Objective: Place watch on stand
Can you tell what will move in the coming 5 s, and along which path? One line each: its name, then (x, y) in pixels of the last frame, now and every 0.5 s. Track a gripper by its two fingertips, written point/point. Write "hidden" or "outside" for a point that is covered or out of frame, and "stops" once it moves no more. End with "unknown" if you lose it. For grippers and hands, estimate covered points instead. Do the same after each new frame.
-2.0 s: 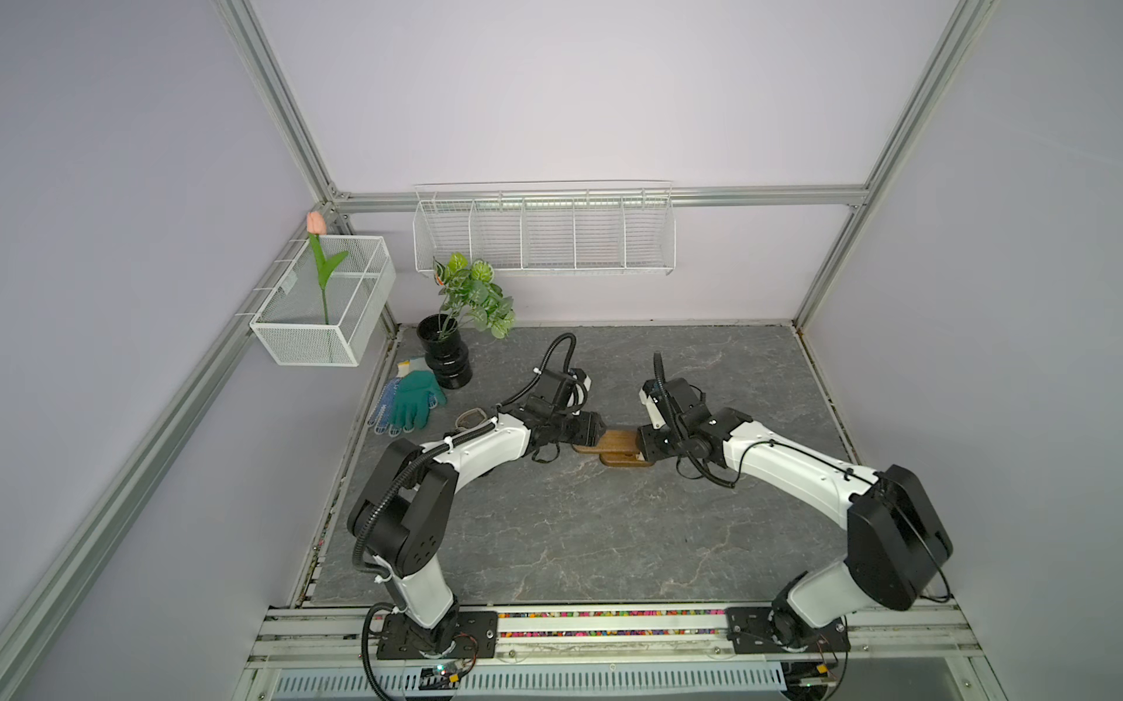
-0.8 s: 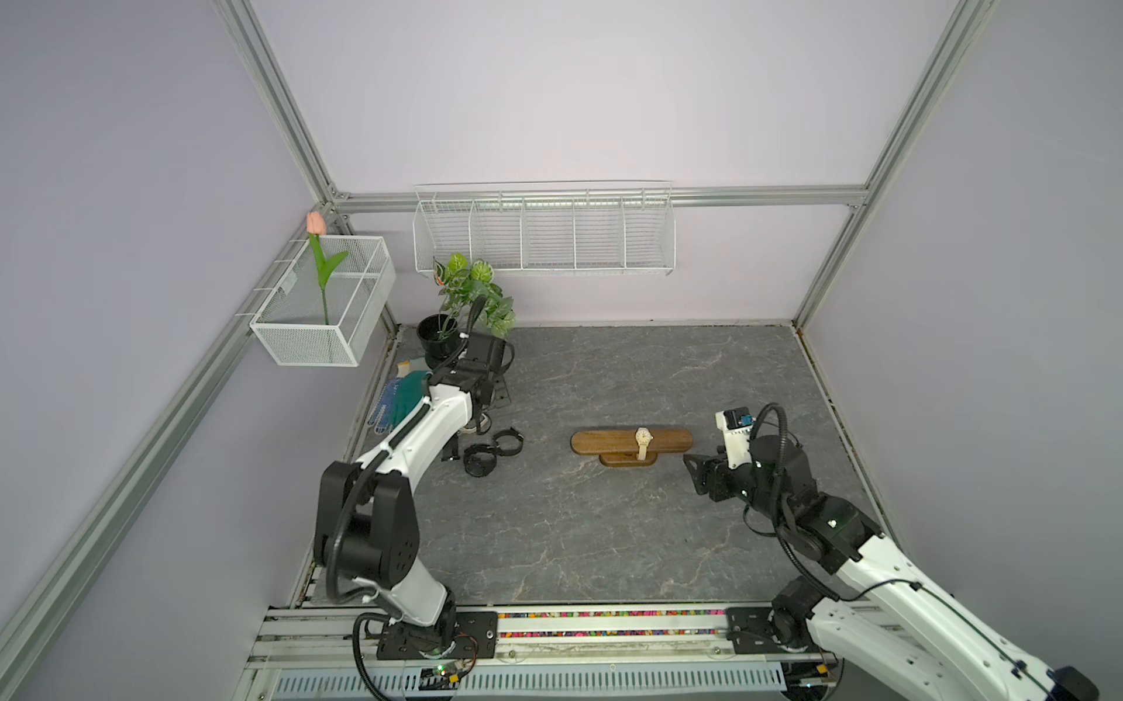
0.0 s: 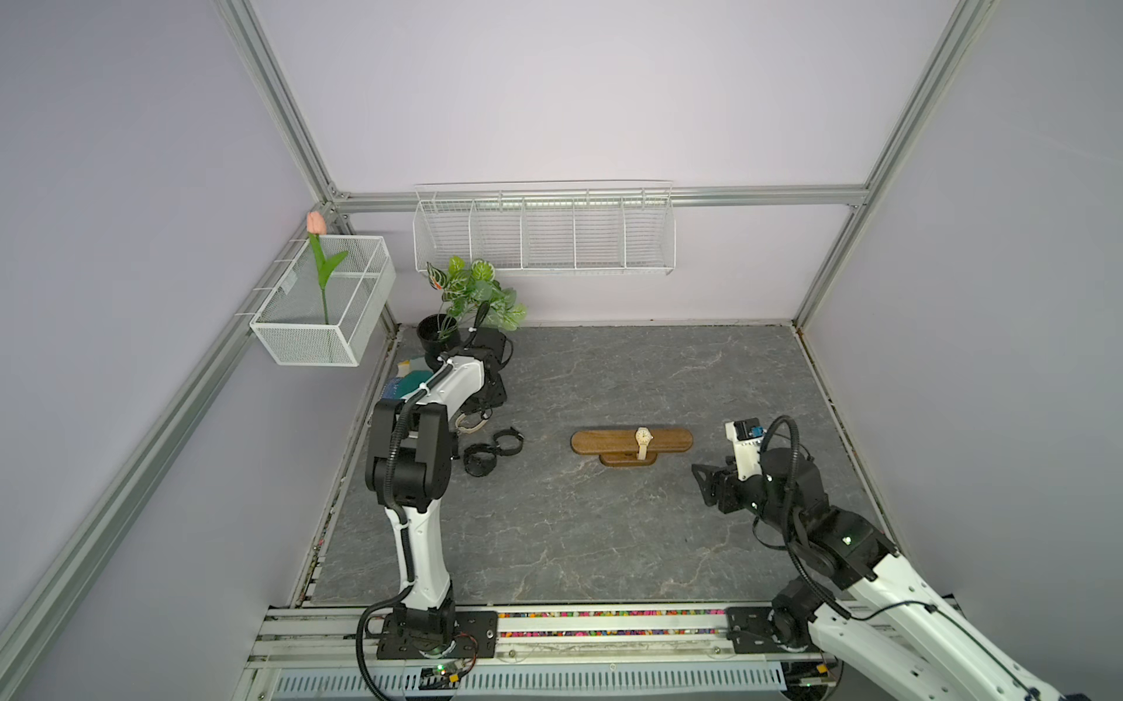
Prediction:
beige watch: (470, 421) (470, 421) (472, 421) (501, 424) (568, 433) (617, 446) (629, 454) (636, 457) (636, 451) (637, 442) (658, 421)
robot's left gripper: (472, 408)/(489, 403) (478, 414)/(490, 410) (485, 412)/(487, 411) (502, 413)/(505, 413) (589, 412)/(592, 413) (626, 448)/(628, 451) (638, 459)/(639, 463) (641, 461)/(642, 464) (643, 459)/(644, 463) (613, 429)/(631, 454) (602, 435)/(625, 455)
robot's right gripper: (693, 467)/(726, 459) (691, 467)/(723, 460) (691, 466)/(724, 459) (686, 467)/(719, 460) (673, 450)/(707, 441) (660, 475)/(685, 451) (646, 470)/(664, 448) (629, 453)/(640, 433) (627, 439)/(629, 435) (637, 426)/(638, 425) (667, 406)/(668, 407)

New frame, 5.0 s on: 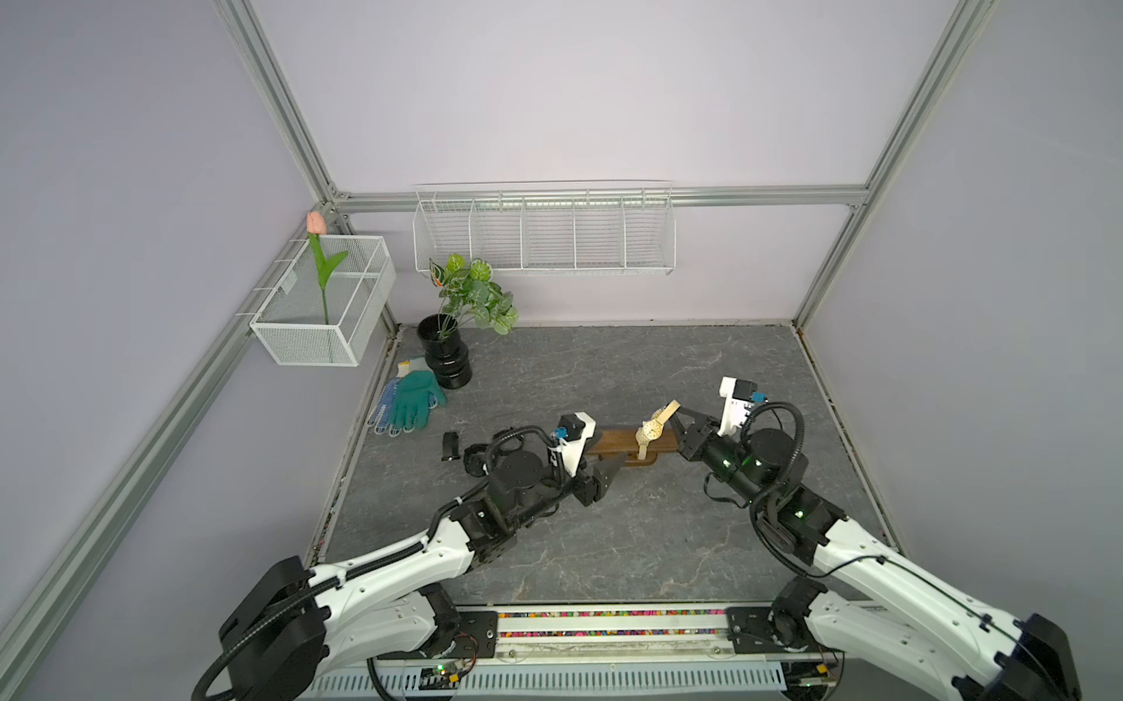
beige watch: (658, 421) (658, 414) (655, 412) (646, 412) (634, 432) (636, 464) (637, 476) stops
robot's left gripper: (602, 435)/(625, 455) (637, 422)/(651, 433) (651, 418)/(652, 419) (644, 416)/(644, 416) (627, 428)/(628, 429) (628, 463)/(629, 464) (632, 477)/(632, 478) stops
robot's right gripper: (667, 406)/(668, 407) (666, 400)/(666, 401) (666, 407)/(667, 408) (666, 414)/(674, 417) (668, 454)/(700, 437) (645, 490)/(665, 459) (639, 492)/(653, 462) (632, 489)/(643, 464) stops

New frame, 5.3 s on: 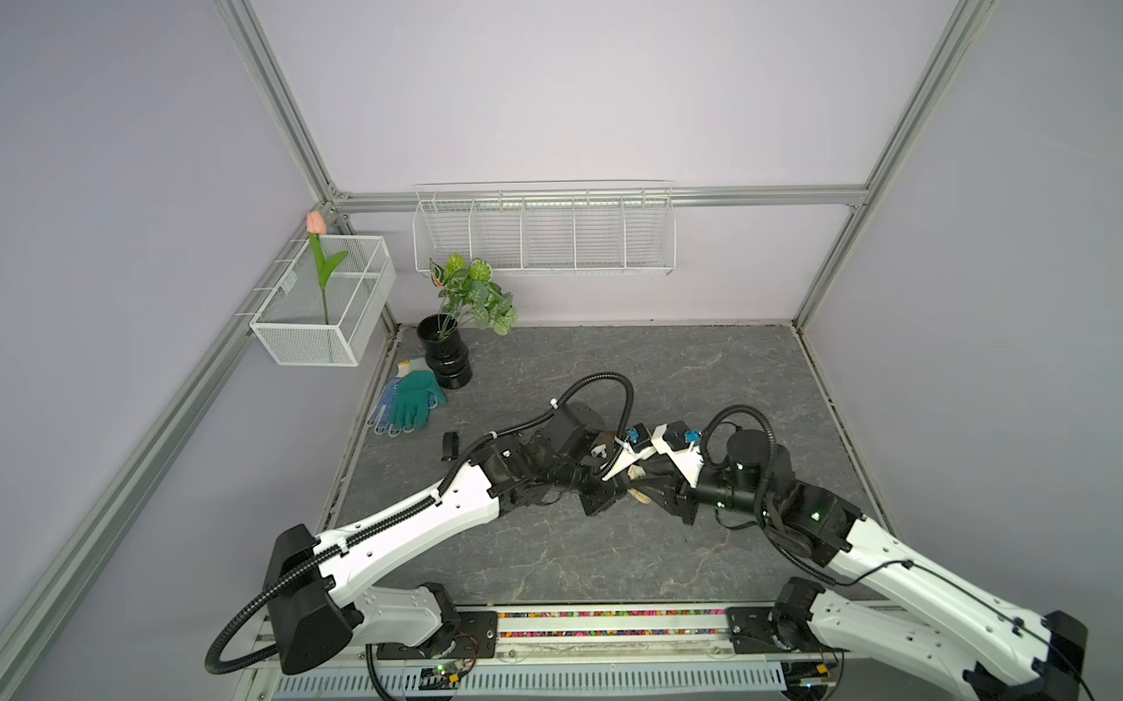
beige watch: (639, 484) (640, 480) (653, 455) (681, 429) (702, 423) (693, 436) (685, 442) (683, 446) (677, 447) stops
robot's left gripper: (632, 484)/(633, 485) (630, 478)/(631, 482) (600, 436)/(626, 465) (528, 404)/(564, 405) (534, 426)/(566, 422) (559, 433)/(585, 432) (579, 442)/(600, 443) stops
robot's right gripper: (632, 483)/(639, 467) (633, 479)/(641, 464) (653, 453)/(664, 443) (683, 414)/(697, 410) (701, 414)/(716, 413) (691, 426)/(705, 424) (678, 432)/(692, 430) (677, 438)/(691, 436) stops

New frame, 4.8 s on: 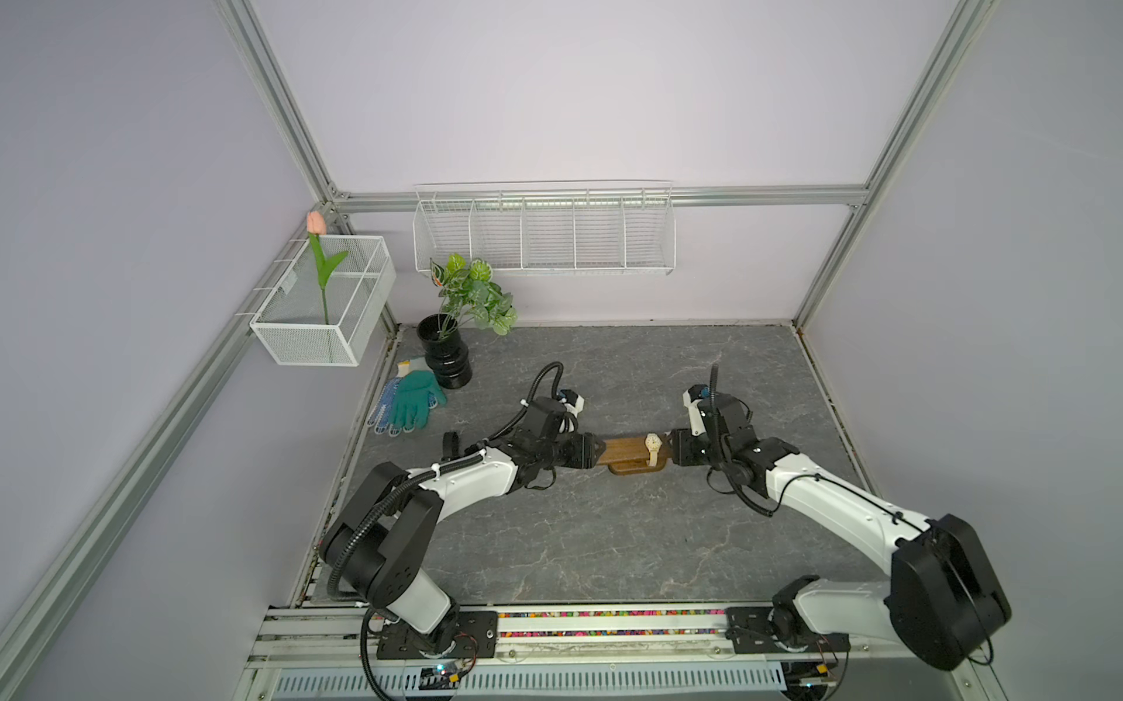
black watch: (451, 445) (451, 445) (451, 445) (451, 445) (451, 445) (451, 445) hidden (451, 445) (452, 445) (484, 437) (542, 422)
robot's left gripper: (583, 446)/(605, 448) (583, 445)/(605, 447) (583, 446)/(605, 448) (571, 438)/(599, 440) (501, 433)/(542, 424) (429, 461)/(471, 442) (428, 456)/(452, 442) (441, 444)/(458, 436) (447, 443)/(449, 443) (440, 424)/(441, 424) (552, 407)/(553, 407)
robot's right gripper: (666, 441)/(687, 440) (670, 442)/(684, 441) (665, 442)/(678, 442) (669, 440)/(694, 440) (692, 427)/(733, 425) (691, 443)/(730, 439) (684, 455)/(721, 450) (687, 459)/(723, 453) (686, 460)/(723, 454) (676, 463)/(710, 458) (650, 448)/(672, 447)

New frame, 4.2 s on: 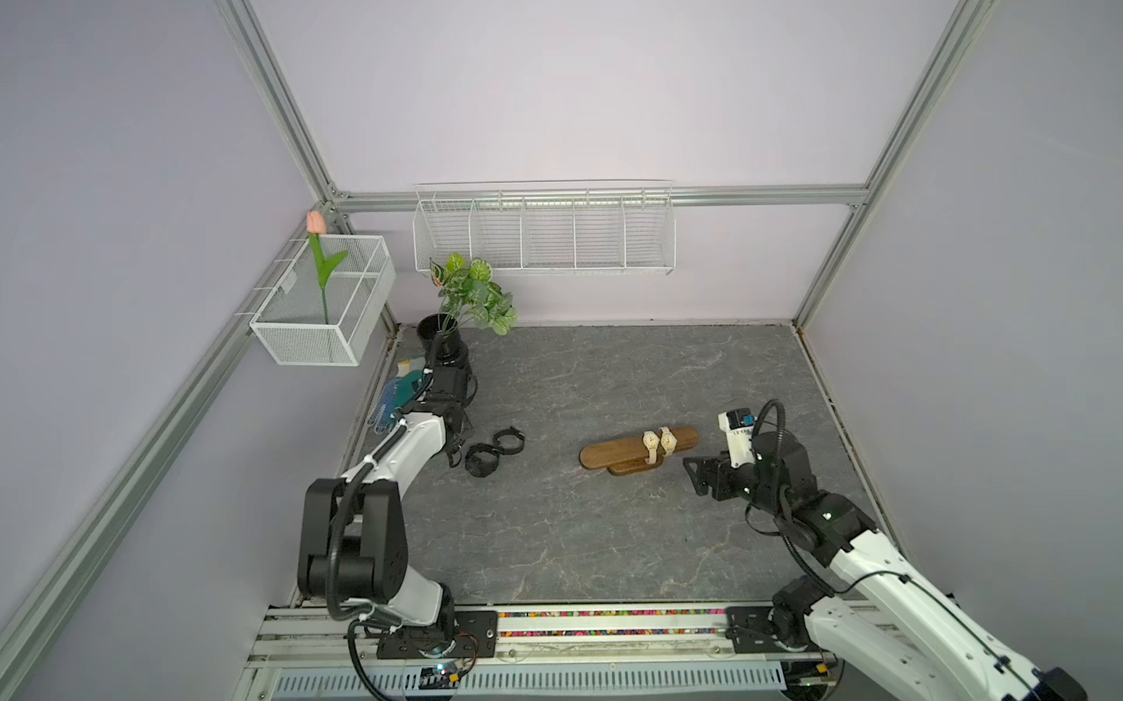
black watch: (453, 445) (511, 430) (570, 415) (628, 400) (640, 405) (640, 405) (641, 405) (643, 406) (647, 410) (672, 423) (705, 434)
robot's left gripper: (443, 438)/(444, 438) (490, 410)/(491, 410) (590, 404)/(591, 404) (620, 400)/(620, 400) (632, 409)/(633, 409) (632, 409)/(633, 409) (633, 409)/(633, 409) (635, 409)/(635, 409) (621, 411)/(637, 412) (562, 416)/(605, 415) (549, 445)/(592, 449)
robot's right gripper: (684, 461)/(720, 455) (664, 455)/(694, 453) (640, 446)/(657, 440) (638, 439)/(652, 423) (633, 434)/(644, 418) (642, 431)/(650, 417) (640, 430)/(649, 416) (639, 429)/(647, 418) (645, 425)/(654, 416) (681, 422)/(697, 419) (715, 430)/(735, 431)

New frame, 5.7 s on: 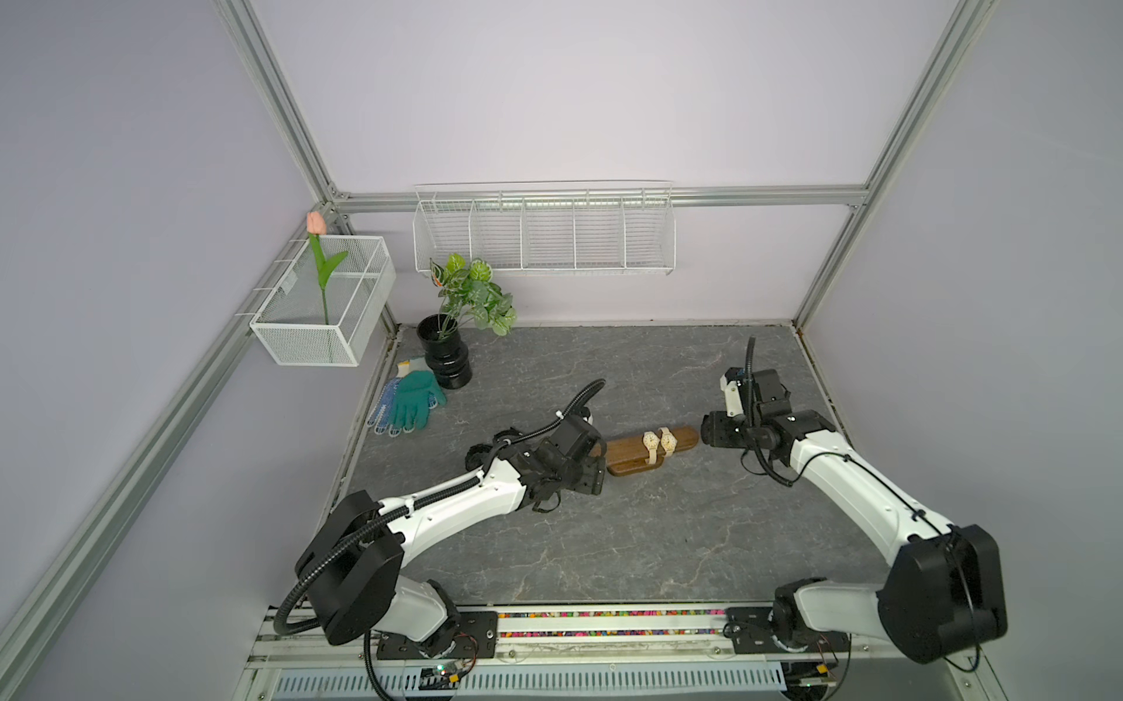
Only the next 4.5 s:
black watch: (707, 429) (700, 433) (697, 437) (694, 441) (693, 443) (692, 444) stops
robot's left gripper: (568, 462)/(602, 471) (571, 465)/(599, 472) (575, 465)/(595, 469) (583, 461)/(606, 466) (571, 448)/(607, 454) stops
robot's right gripper: (706, 429)/(726, 429) (698, 436)/(717, 435) (693, 440)/(714, 439) (691, 445)/(712, 443) (690, 445)/(711, 443) stops

